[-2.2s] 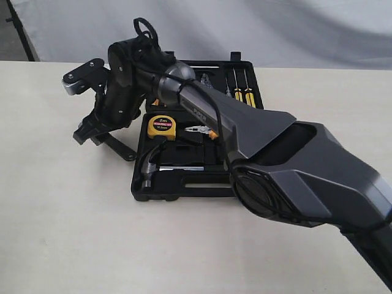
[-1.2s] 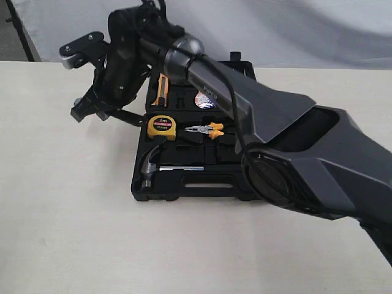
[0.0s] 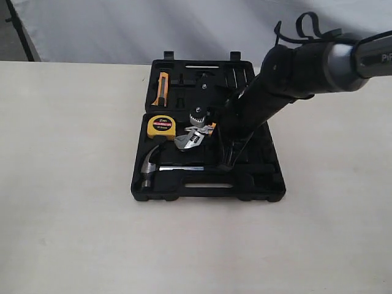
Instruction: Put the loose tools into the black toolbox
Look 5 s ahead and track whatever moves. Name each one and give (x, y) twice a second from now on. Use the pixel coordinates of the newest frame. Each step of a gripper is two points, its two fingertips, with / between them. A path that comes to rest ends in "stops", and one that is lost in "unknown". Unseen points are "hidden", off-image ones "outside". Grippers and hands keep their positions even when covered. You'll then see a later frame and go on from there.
adjustable wrench: (220, 140) (219, 141) (218, 143) (218, 146) (217, 147) (218, 139) (219, 130) (219, 130) (216, 144) (216, 155) (214, 155)
robot's right gripper: (213, 149)/(215, 138) (210, 152)/(213, 141) (207, 156)/(215, 126) (224, 82)/(236, 75) (223, 136)/(235, 121) (207, 151)/(217, 135) (208, 135)/(209, 134) (206, 137)/(207, 135) (207, 147)/(208, 145) (203, 172)/(206, 150) (204, 152)/(213, 134)

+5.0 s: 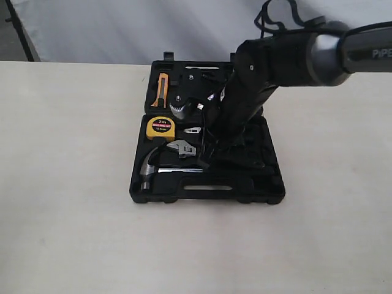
adjustable wrench: (214, 155) (213, 150) (211, 145) (211, 145) (211, 145) (210, 144) (207, 141) (207, 141) (209, 138) (209, 136) (208, 134)
black toolbox: (206, 132) (206, 130) (204, 127) (204, 127) (204, 127) (203, 126) (200, 123) (200, 123) (202, 121) (201, 119) (201, 117)
robot's right gripper: (204, 152)/(213, 134) (210, 150)/(210, 150) (211, 152)/(211, 152) (213, 95)/(213, 95) (238, 135)/(238, 135) (228, 133)/(228, 133) (226, 147)/(226, 147) (216, 137)/(216, 137) (220, 142)/(220, 142) (220, 142)/(220, 142) (219, 138)/(219, 138)

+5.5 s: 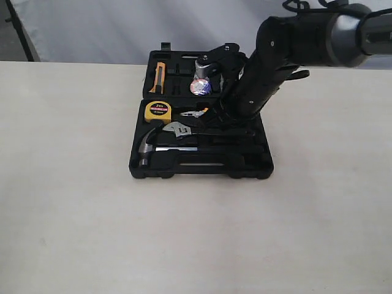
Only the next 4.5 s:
robot's right gripper: (223, 127)/(223, 127) (278, 128)/(278, 128) (318, 126)/(318, 126) outside outside outside outside outside stops

